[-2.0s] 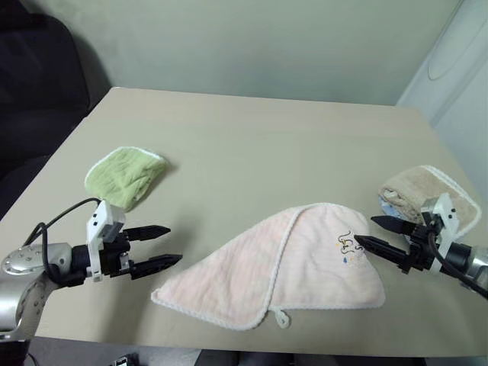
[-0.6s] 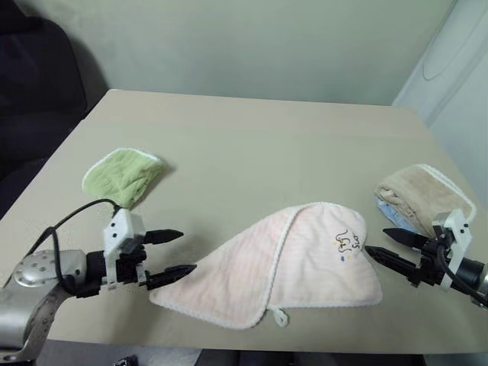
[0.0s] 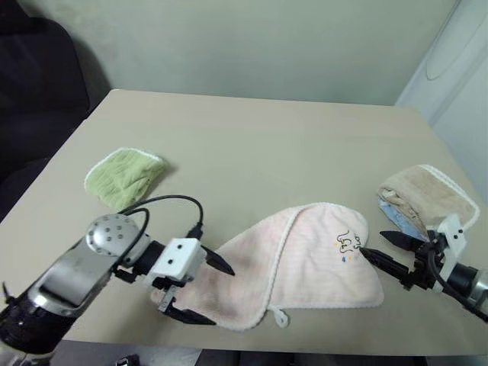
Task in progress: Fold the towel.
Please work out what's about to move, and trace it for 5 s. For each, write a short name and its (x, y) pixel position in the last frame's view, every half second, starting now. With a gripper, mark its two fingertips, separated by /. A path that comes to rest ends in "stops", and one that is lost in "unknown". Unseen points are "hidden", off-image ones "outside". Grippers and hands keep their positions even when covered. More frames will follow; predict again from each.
pink towel: (284, 268) (284, 268) (284, 268) (284, 268) (287, 266) (288, 262) (285, 271) (285, 272) (285, 272) (275, 267) (264, 259)
left gripper: (235, 274)/(217, 323) (255, 299)/(233, 345) (254, 304)/(238, 337) (250, 308)/(245, 320) (253, 294)/(253, 303) (249, 273)/(252, 283) (243, 289)/(246, 299) (251, 286)/(250, 301) (248, 269)/(251, 279) (227, 231)/(234, 236) (199, 198)/(205, 199)
right gripper: (379, 233)/(358, 248) (385, 241)/(364, 257) (388, 243)/(365, 258) (384, 241)/(362, 257) (380, 238)/(359, 254) (377, 232)/(356, 247) (373, 229)/(352, 244) (371, 230)/(350, 245) (370, 228)/(349, 243) (371, 219)/(349, 233) (369, 210)/(348, 219)

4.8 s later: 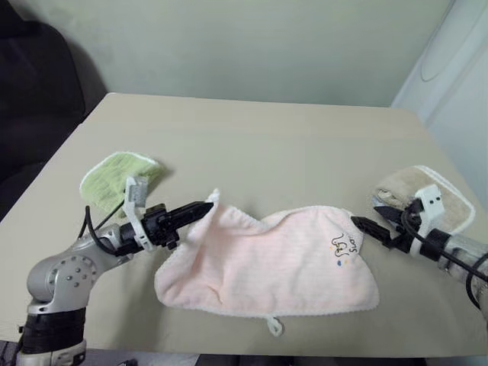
pink towel: (265, 262) (262, 255) (258, 251) (258, 250) (266, 235) (279, 206) (283, 207) (282, 227) (281, 243) stops
left gripper: (207, 202)/(213, 204) (187, 192)/(192, 192) (173, 187)/(179, 187) (178, 187)/(183, 187) (181, 176)/(185, 176) (180, 166)/(185, 166) (180, 179)/(186, 180) (181, 208)/(187, 210) (181, 232)/(188, 234) (184, 236)/(190, 238) (186, 239)/(193, 242)
right gripper: (373, 207)/(351, 218) (364, 213)/(344, 220) (355, 215)/(337, 220) (343, 217)/(334, 220) (352, 206)/(347, 208) (375, 202)/(369, 203) (375, 220)/(369, 225) (361, 253)/(355, 263) (352, 276)/(347, 290) (357, 275)/(350, 297) (362, 274)/(354, 305)

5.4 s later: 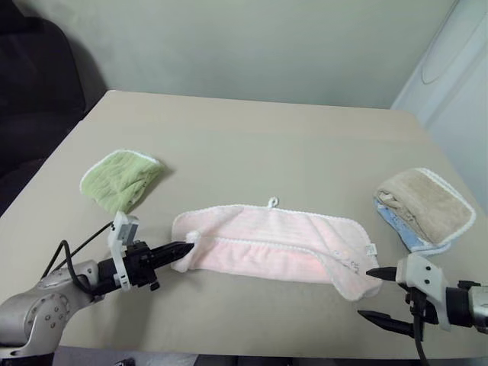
pink towel: (280, 245) (280, 245) (279, 244) (279, 209) (283, 146) (284, 183) (278, 228) (275, 219) stops
left gripper: (188, 242)/(194, 245) (187, 242)/(194, 244) (185, 235)/(191, 236) (178, 176)/(185, 177) (172, 92)/(177, 92) (177, 156)/(183, 158) (175, 215)/(182, 217) (173, 197)/(179, 197) (177, 203)/(183, 204) (177, 211)/(185, 213) (175, 219)/(188, 223)
right gripper: (365, 273)/(357, 311) (363, 285)/(359, 304) (370, 274)/(367, 278) (393, 205)/(389, 208) (421, 131)/(416, 133) (410, 185)/(405, 187) (393, 230)/(388, 233) (380, 203)/(375, 206) (367, 198)/(363, 200) (361, 197)/(353, 204) (355, 195)/(343, 207)

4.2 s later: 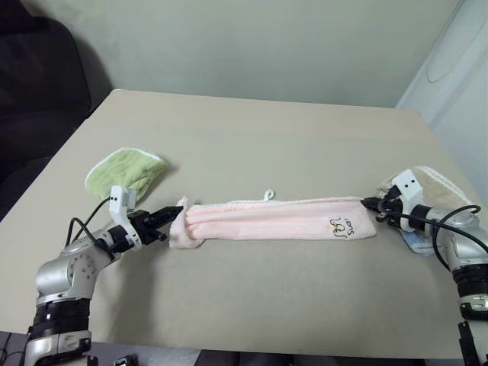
pink towel: (272, 220) (272, 219) (271, 219) (269, 219) (262, 220) (254, 221) (254, 222) (258, 225) (255, 228) (251, 228) (250, 229)
left gripper: (178, 207)/(184, 207) (176, 214)/(186, 217) (174, 222)/(189, 227) (172, 229)/(188, 234) (165, 232)/(177, 235) (158, 234)/(165, 237) (154, 237)/(160, 238) (156, 237)/(162, 238) (147, 241)/(153, 242) (137, 240)/(147, 245) (133, 238)/(150, 248)
right gripper: (364, 199)/(360, 201) (358, 196)/(349, 205) (352, 194)/(338, 209) (346, 195)/(330, 213) (339, 206)/(328, 218) (333, 216)/(326, 222) (338, 215)/(333, 218) (347, 213)/(332, 230) (369, 221)/(350, 233) (366, 232)/(352, 236) (358, 237)/(348, 237)

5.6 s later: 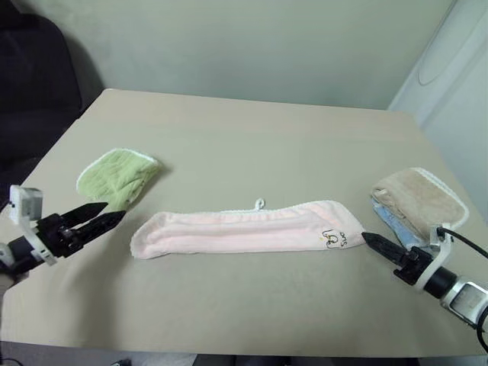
pink towel: (250, 230) (242, 231) (237, 232) (241, 233) (274, 230) (269, 230) (252, 234) stops
left gripper: (108, 203)/(126, 212) (150, 202)/(165, 214) (168, 204)/(181, 217) (171, 207)/(185, 220) (174, 207)/(188, 219) (181, 207)/(195, 219) (184, 208)/(198, 220) (185, 207)/(200, 219) (185, 204)/(201, 215) (184, 202)/(199, 212) (172, 201)/(185, 204)
right gripper: (366, 234)/(361, 233) (353, 233)/(348, 226) (337, 224)/(331, 214) (342, 223)/(337, 216) (378, 215)/(372, 212) (345, 207)/(339, 207) (295, 223)/(288, 230) (289, 221)/(278, 234) (307, 205)/(297, 215) (308, 214)/(302, 215) (313, 195)/(308, 197)

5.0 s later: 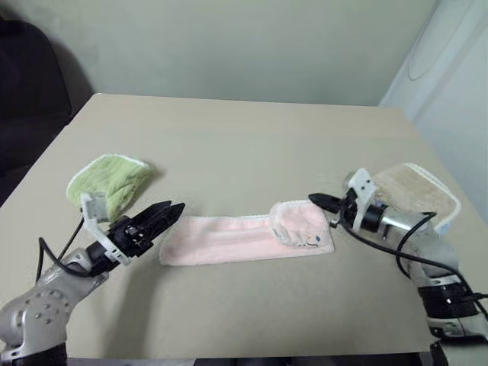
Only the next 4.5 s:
pink towel: (251, 235) (251, 235) (251, 235) (251, 235) (249, 233) (259, 228) (289, 221) (308, 221) (308, 225) (309, 230)
left gripper: (172, 201)/(185, 204) (146, 233)/(149, 235) (164, 248)/(166, 251) (183, 233)/(179, 246) (184, 229)/(182, 239) (209, 226)/(211, 231) (292, 211)/(295, 215) (341, 208)/(346, 214) (321, 198)/(332, 212) (301, 188)/(318, 210)
right gripper: (313, 195)/(308, 197) (308, 164)/(293, 184) (292, 165)/(278, 183) (298, 162)/(283, 180) (300, 162)/(284, 181) (313, 163)/(295, 180) (345, 163)/(323, 177) (367, 167)/(342, 177) (367, 169)/(343, 178) (368, 171)/(345, 179)

